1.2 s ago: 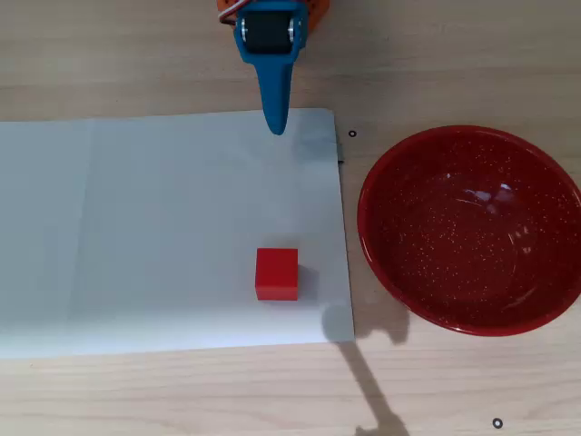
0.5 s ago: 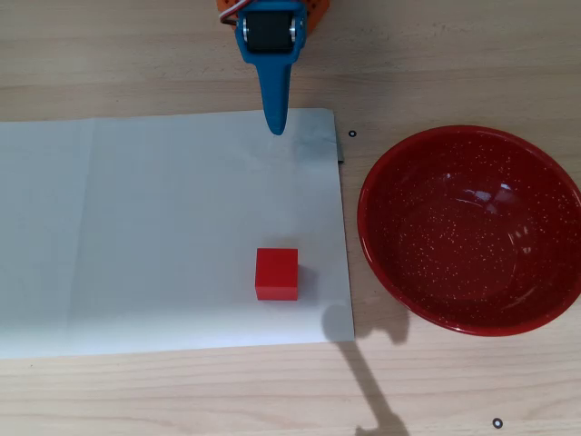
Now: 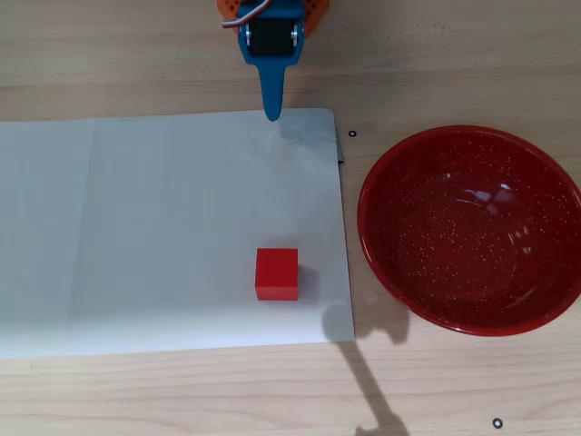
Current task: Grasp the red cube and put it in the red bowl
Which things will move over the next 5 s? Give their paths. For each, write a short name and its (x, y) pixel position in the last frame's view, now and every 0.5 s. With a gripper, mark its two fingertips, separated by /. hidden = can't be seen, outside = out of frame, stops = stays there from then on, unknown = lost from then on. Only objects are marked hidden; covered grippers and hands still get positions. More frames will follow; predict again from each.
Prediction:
red cube: (277, 274) (277, 274) (277, 274) (277, 274) (277, 274) (277, 274) (277, 274) (277, 274) (277, 271) (276, 256) (285, 202)
blue gripper: (273, 119)/(273, 114) (270, 96)/(270, 93) (270, 120)/(270, 116) (275, 203)/(274, 184) (282, 266)/(279, 213) (289, 311)/(281, 221) (291, 339)/(281, 232) (290, 336)/(281, 239) (285, 312)/(281, 239) (281, 284)/(280, 239) (294, 236)/(290, 185)

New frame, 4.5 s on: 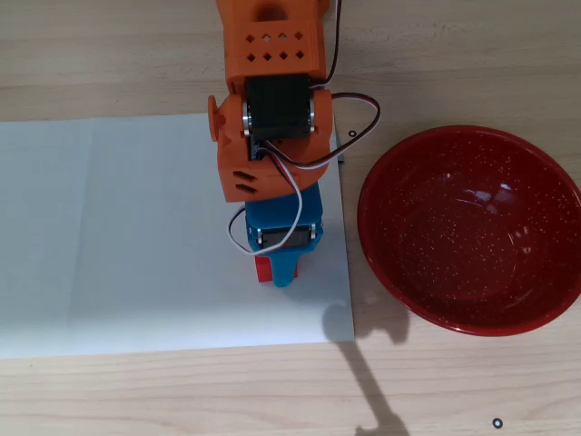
red cube: (276, 256) (285, 202) (381, 139) (462, 178) (478, 221) stops
blue gripper: (281, 284)/(280, 239) (294, 236)/(290, 185) (399, 175)/(378, 132) (500, 169)/(457, 133) (493, 165)/(468, 148) (397, 112)/(392, 108) (311, 88)/(309, 84) (289, 128)/(289, 123) (279, 138)/(279, 133) (276, 136)/(276, 131) (276, 134)/(276, 128)

